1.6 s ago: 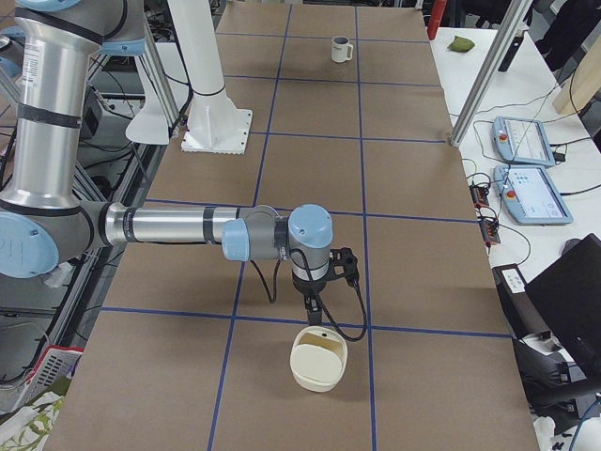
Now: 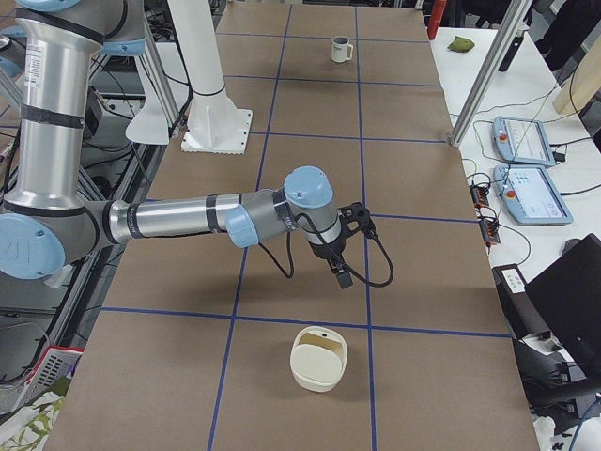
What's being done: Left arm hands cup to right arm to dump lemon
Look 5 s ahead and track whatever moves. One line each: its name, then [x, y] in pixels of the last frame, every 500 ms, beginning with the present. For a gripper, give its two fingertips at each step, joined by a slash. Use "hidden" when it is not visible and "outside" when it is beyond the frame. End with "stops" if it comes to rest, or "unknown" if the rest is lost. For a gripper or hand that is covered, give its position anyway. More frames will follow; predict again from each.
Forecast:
white mug: [341, 50] [341, 50] [341, 50] [341, 50] [341, 50] [341, 50] [341, 50] [346, 49] [353, 48] [362, 50] [373, 57]
robot's left gripper: outside outside outside/[347, 3] [350, 15]/[347, 22] [348, 30]/[345, 38] [343, 36]/[342, 41] [342, 39]/[342, 39] [342, 38]/[342, 38] [347, 36]/[347, 36] [364, 36]/[364, 36] [372, 44]/[372, 44]
robot's right gripper: [331, 258]/[345, 286] [336, 248]/[350, 276] [345, 217]/[357, 245] [341, 195]/[350, 221] [340, 189]/[348, 214] [340, 189]/[348, 214] [340, 189]/[348, 214] [342, 183]/[352, 207] [357, 155]/[373, 177] [365, 140]/[385, 156] [364, 120]/[384, 128]

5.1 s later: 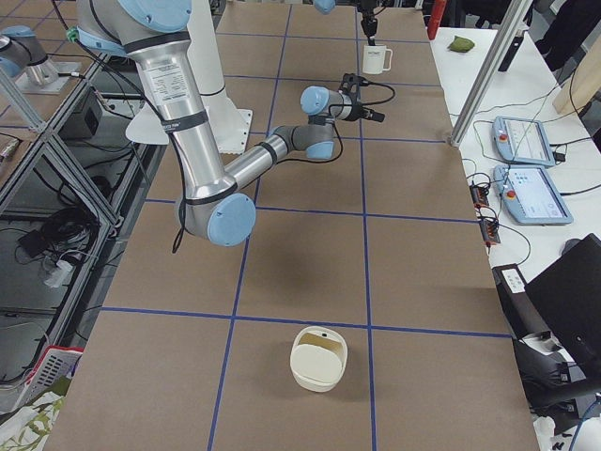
white mug: [376, 59] [377, 67] [378, 74] [379, 81] [374, 86] [370, 89] [366, 91] [365, 92] stops
robot's left gripper: [373, 48]/[373, 48] [377, 60]/[377, 60] [377, 64]/[377, 64] [370, 72]/[371, 72] [366, 76]/[366, 76] [362, 79]/[362, 79] [357, 81]/[358, 81] stops
robot's right gripper: [363, 114]/[384, 120] [358, 95]/[375, 100] [359, 92]/[375, 97] [357, 90]/[373, 95] stops

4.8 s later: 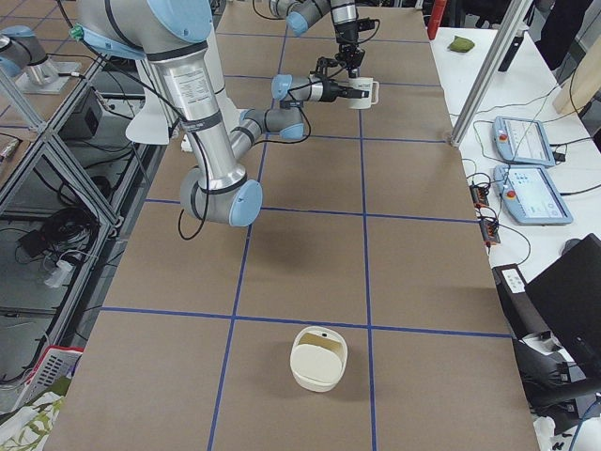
white mug: [362, 93] [360, 93] [359, 93] [360, 93] [361, 94] [363, 95] [366, 102] [359, 134] [347, 173] [336, 213] [332, 243]
robot's left gripper: [354, 83]/[354, 83] [353, 82]/[353, 82] [350, 83]/[351, 83] [348, 82]/[351, 82] [339, 71]/[351, 70] [345, 48]/[355, 49] [353, 36]/[358, 42] [355, 32]/[356, 39] stops
robot's right gripper: [354, 92]/[368, 95] [356, 93]/[369, 96] [356, 94]/[369, 97] [356, 94]/[368, 96] [355, 94]/[367, 97] [359, 94]/[371, 98] [367, 98]/[377, 107] [363, 117]/[371, 130] [350, 148]/[357, 168] [339, 198]/[344, 224] [337, 244]/[338, 274]

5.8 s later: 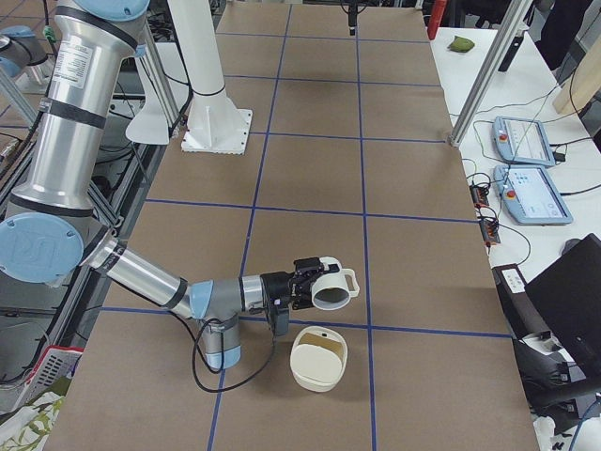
white mug: [332, 284] [333, 287] [333, 291] [332, 298] [330, 301] [330, 296] [326, 284] [322, 268] [333, 264] [351, 242] [372, 214]
robot's right gripper: [340, 269]/[335, 291] [343, 277]/[338, 290] [344, 287]/[339, 290] [343, 300]/[337, 293] [341, 306]/[336, 292] [341, 303]/[336, 290] [338, 276]/[329, 278] [328, 253]/[323, 270] [334, 245]/[334, 274] [344, 239]/[351, 269] [359, 220]/[376, 242]

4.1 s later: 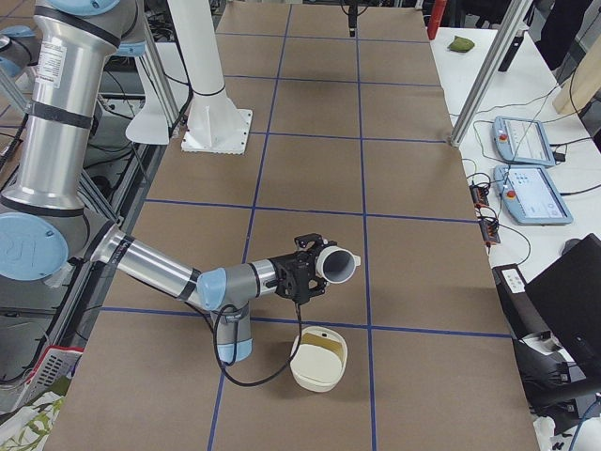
white mug: [335, 263] [356, 235] [377, 206] [395, 178] [392, 154] [388, 132] [383, 116] [378, 100] [374, 93] stops
robot's left gripper: [355, 30]/[353, 38] [355, 30]/[353, 39] [356, 32]/[354, 40] [357, 32]/[356, 40] [357, 38]/[360, 45] [363, 58]/[369, 61] [366, 67]/[374, 69] [365, 69]/[375, 70] [365, 71]/[376, 71] [365, 73]/[374, 74] [363, 79]/[370, 80]
robot's right gripper: [336, 245]/[338, 274] [347, 236]/[356, 264] [366, 212]/[385, 231] [387, 177]/[408, 189] [388, 151]/[405, 161] [383, 131]/[398, 137] [378, 115]/[392, 118] [375, 103]/[388, 105] [371, 95]/[383, 98] [370, 91]/[381, 95] [370, 90]/[381, 94]

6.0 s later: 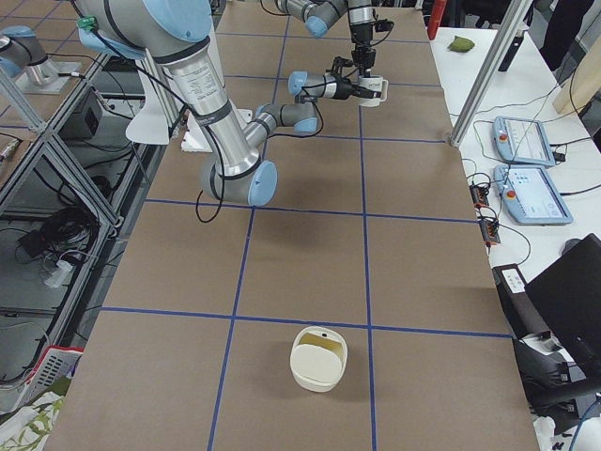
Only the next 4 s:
robot's right gripper: [369, 91]/[380, 95] [369, 91]/[380, 95] [369, 91]/[380, 95] [367, 90]/[379, 95] [364, 90]/[376, 95] [350, 92]/[361, 97] [335, 91]/[345, 97] [332, 92]/[341, 98] [338, 94]/[346, 103]

